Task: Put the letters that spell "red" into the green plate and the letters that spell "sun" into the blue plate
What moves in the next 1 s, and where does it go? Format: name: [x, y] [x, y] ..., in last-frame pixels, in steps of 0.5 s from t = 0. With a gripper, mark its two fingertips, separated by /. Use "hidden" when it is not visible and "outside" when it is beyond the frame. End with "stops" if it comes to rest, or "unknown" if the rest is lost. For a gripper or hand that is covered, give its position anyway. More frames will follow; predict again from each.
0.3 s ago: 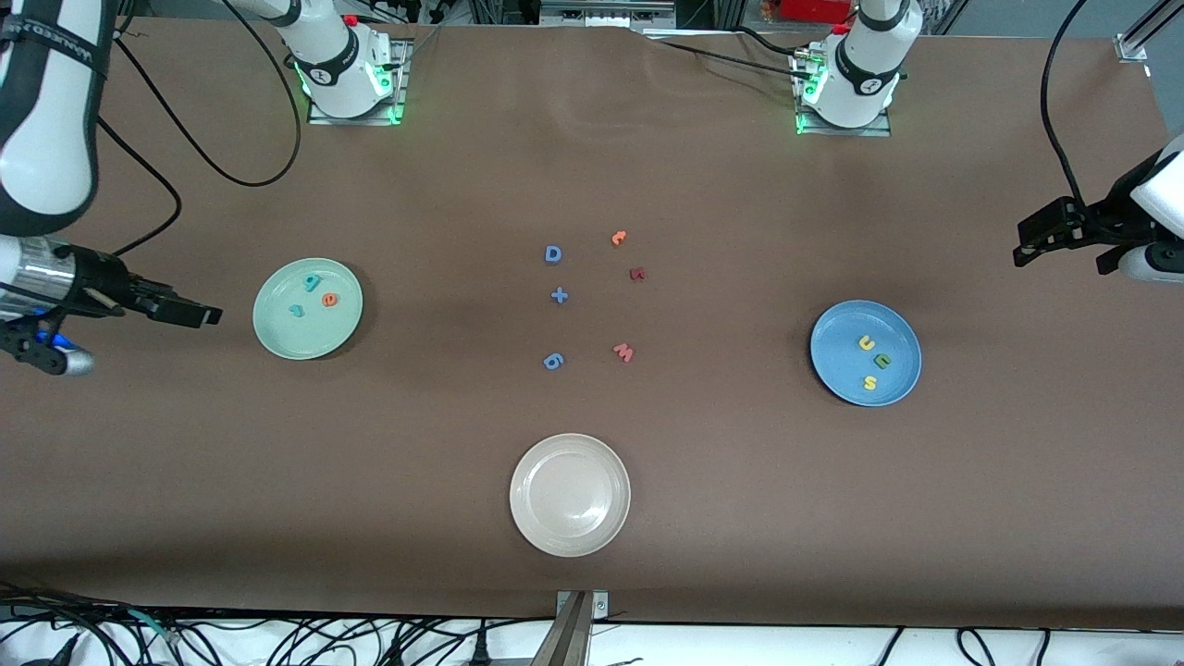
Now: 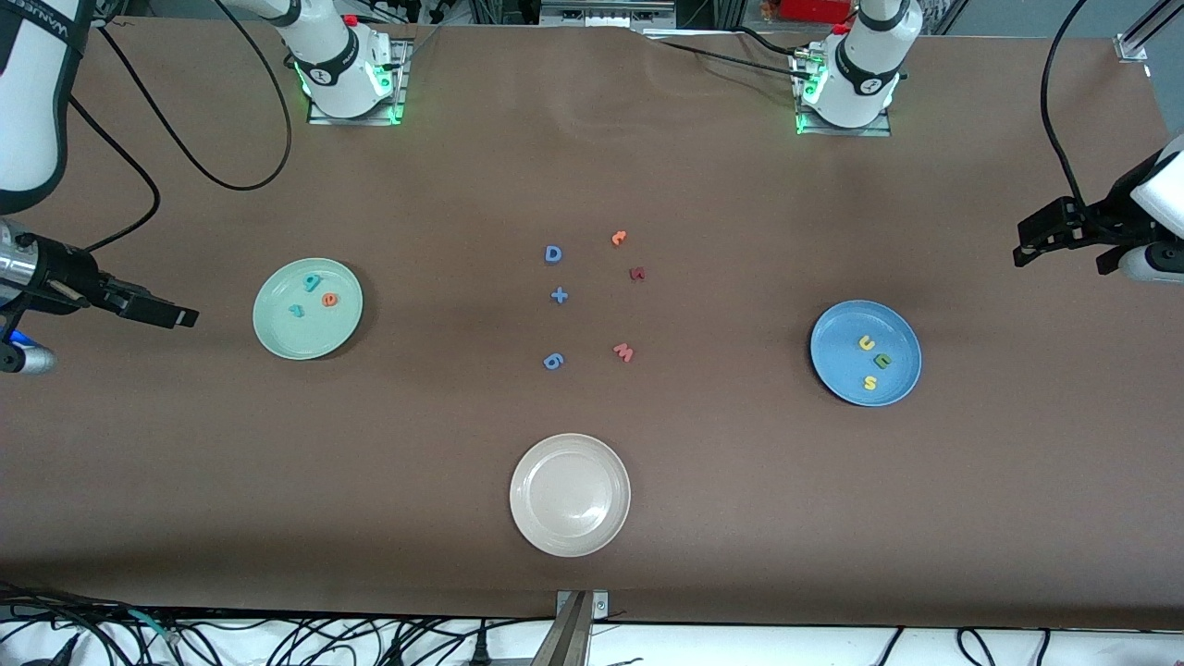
robot's right gripper: [147, 297]/[195, 318] [138, 313]/[193, 330] [96, 308]/[161, 320]

